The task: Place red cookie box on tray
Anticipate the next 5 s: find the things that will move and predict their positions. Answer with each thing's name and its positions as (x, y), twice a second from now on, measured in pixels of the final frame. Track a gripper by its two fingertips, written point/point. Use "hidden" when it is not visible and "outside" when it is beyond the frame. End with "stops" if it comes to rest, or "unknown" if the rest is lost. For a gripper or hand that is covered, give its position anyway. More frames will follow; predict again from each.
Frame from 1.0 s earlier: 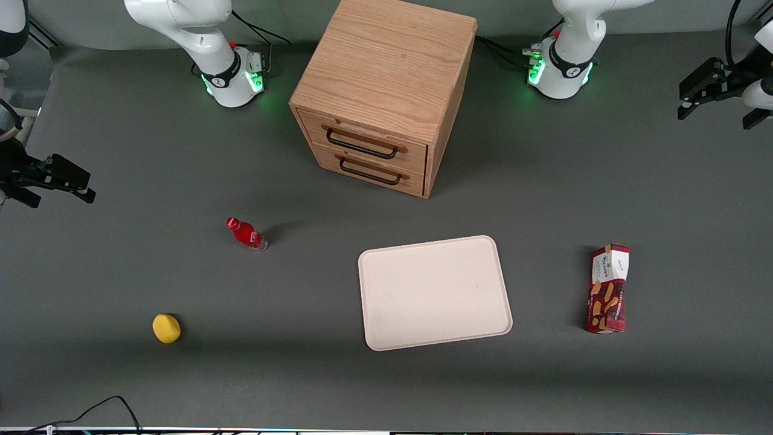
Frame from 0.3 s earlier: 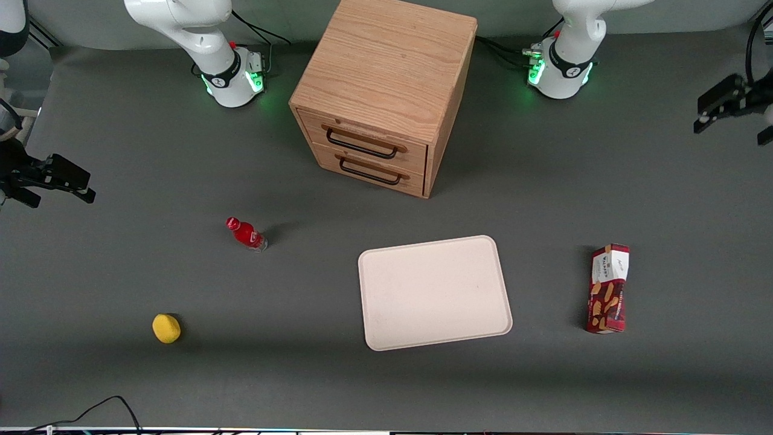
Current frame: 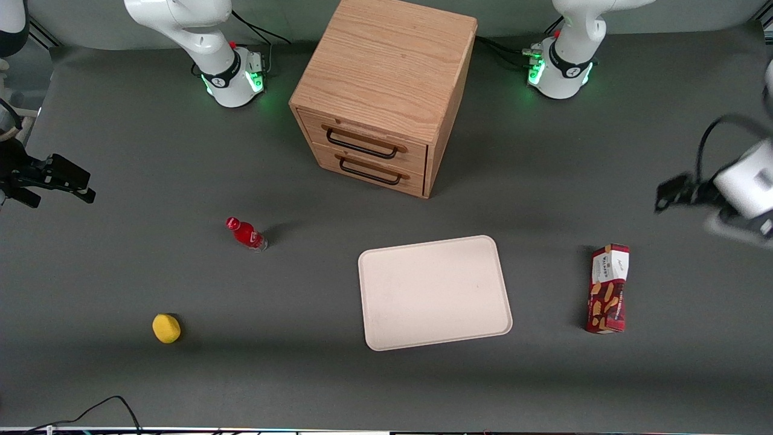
red cookie box: (608, 289) (608, 289) (608, 289) (611, 291) (599, 289) (541, 273) (498, 262) (482, 270) (483, 279) stops
gripper: (659, 207)/(710, 219) (611, 288)/(651, 300) (592, 303)/(629, 315) (600, 306)/(615, 311) (613, 297)/(616, 298) (548, 284)/(550, 284) (503, 271)/(506, 270) (484, 281)/(486, 280) (482, 293)/(503, 289) (551, 270)/(597, 268) (656, 186)/(712, 191)

